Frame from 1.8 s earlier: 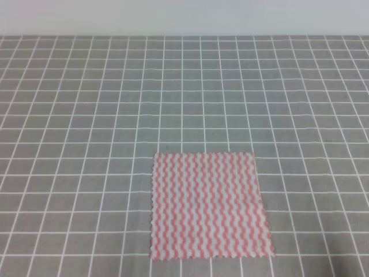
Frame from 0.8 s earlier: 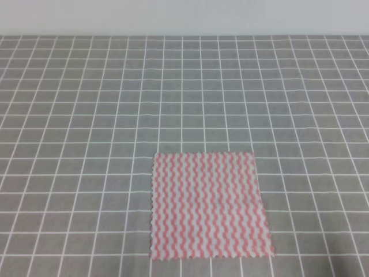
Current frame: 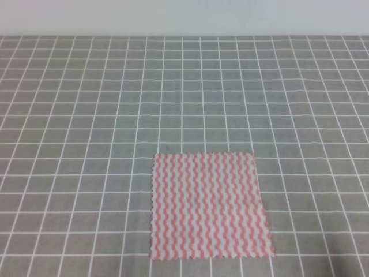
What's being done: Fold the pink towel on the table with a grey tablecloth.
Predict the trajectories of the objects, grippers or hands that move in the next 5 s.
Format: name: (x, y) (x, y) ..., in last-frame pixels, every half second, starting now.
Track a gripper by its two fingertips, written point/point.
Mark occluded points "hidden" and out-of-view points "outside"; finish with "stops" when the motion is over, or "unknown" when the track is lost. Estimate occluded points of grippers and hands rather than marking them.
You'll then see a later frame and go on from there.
left gripper: outside outside outside (50, 200)/(47, 232) (96, 200)/(94, 235) (159, 198)/(158, 236) (165, 193)/(168, 227) (174, 207)/(176, 229) (171, 194)/(167, 211) (167, 193)/(161, 209) (167, 194)/(161, 210)
right gripper: outside outside outside outside outside (310, 222)/(307, 233) (266, 224)/(265, 235) (259, 233)/(258, 244) (260, 237)/(258, 250) (265, 235)/(260, 250) (265, 233)/(261, 250)

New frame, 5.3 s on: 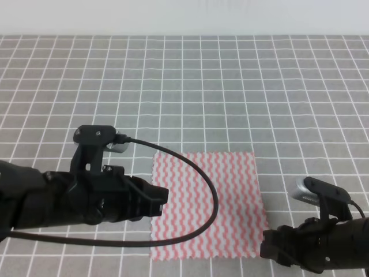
pink and white zigzag towel: (209, 206) (209, 206) (209, 206) (206, 205) (204, 204) (201, 199) (201, 192) stops
left gripper: (168, 194)/(161, 210) (168, 194)/(162, 211) (170, 196)/(162, 213) (170, 196)/(160, 221) (171, 197)/(158, 228) (172, 195)/(183, 231) (172, 203)/(185, 242) (168, 209)/(180, 246) (160, 209)/(170, 242) (161, 225)/(168, 249) (160, 221)/(164, 238)
right gripper: (264, 234)/(261, 253) (259, 223)/(255, 239) (257, 229)/(255, 248) (252, 217)/(252, 236) (248, 204)/(248, 223) (236, 182)/(239, 200) (231, 168)/(236, 184) (231, 165)/(235, 182) stops

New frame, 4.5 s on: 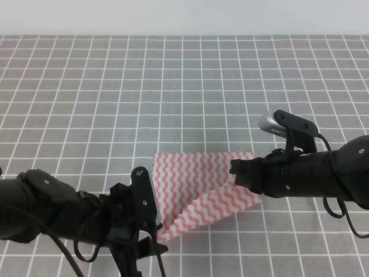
pink and white zigzag towel: (201, 191) (202, 190) (203, 189) (205, 184) (206, 180) (206, 178) (206, 177) stops
left gripper: (161, 225)/(168, 249) (160, 221)/(164, 238) (160, 217)/(161, 227) (159, 199)/(161, 204) (160, 175)/(161, 179) (158, 168)/(158, 172) (156, 167)/(157, 171) (156, 165)/(157, 169) (156, 163)/(156, 167) (158, 161)/(158, 165) (158, 152)/(161, 160)
right gripper: (231, 165)/(235, 182) (231, 165)/(236, 181) (232, 164)/(237, 180) (234, 160)/(241, 174) (240, 156)/(248, 170) (244, 154)/(253, 170) (244, 149)/(253, 165) (243, 146)/(252, 163) (239, 146)/(249, 162) stops

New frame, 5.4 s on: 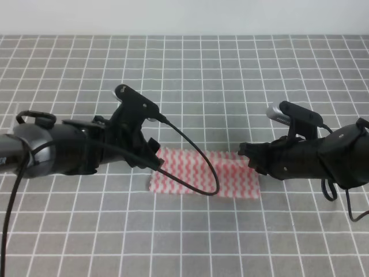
left gripper: (157, 143)/(162, 162) (162, 126)/(167, 144) (168, 136)/(175, 156) (156, 140)/(164, 158) (168, 157)/(169, 166) (173, 153)/(171, 160) (173, 146)/(170, 155) (166, 153)/(161, 166) (165, 160)/(161, 176) stops
right gripper: (239, 148)/(248, 165) (240, 146)/(248, 162) (235, 133)/(240, 147) (229, 138)/(235, 152) (224, 151)/(228, 166) (225, 151)/(229, 167) (229, 149)/(233, 166) (240, 143)/(239, 163) (241, 137)/(238, 157) (244, 147)/(241, 168) (247, 147)/(244, 167)

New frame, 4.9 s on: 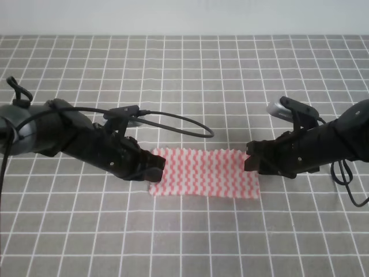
pink and white zigzag towel: (205, 173) (205, 173) (205, 173) (205, 173) (202, 171) (186, 171) (180, 172) (179, 172) stops
left gripper: (165, 161)/(161, 176) (165, 161)/(161, 177) (165, 162)/(161, 177) (165, 162)/(161, 178) (165, 163)/(161, 178) (165, 163)/(161, 179) (165, 156)/(162, 171) (149, 148)/(146, 163) stops
right gripper: (247, 148)/(244, 167) (246, 145)/(243, 167) (242, 148)/(239, 170) (243, 151)/(244, 175) (237, 134)/(235, 160) (204, 127)/(201, 152) (186, 129)/(184, 154) (174, 134)/(173, 158) (171, 134)/(171, 158) (170, 133)/(168, 156) (168, 131)/(166, 155)

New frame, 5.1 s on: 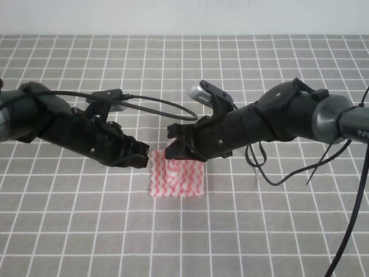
left gripper: (149, 148)/(146, 163) (147, 145)/(144, 161) (143, 140)/(141, 156) (147, 139)/(144, 154) (156, 141)/(150, 154) (165, 147)/(159, 162) (166, 168)/(156, 184) (169, 140)/(160, 153) (168, 143)/(159, 154) (134, 107)/(139, 123) (64, 112)/(68, 163)
right gripper: (168, 131)/(165, 155) (168, 136)/(163, 161) (168, 134)/(160, 160) (175, 137)/(169, 164) (187, 141)/(186, 171) (195, 145)/(197, 176) (195, 146)/(197, 177) (193, 124)/(195, 150) (193, 131)/(196, 157) (201, 116)/(203, 139) (244, 139)/(243, 151)

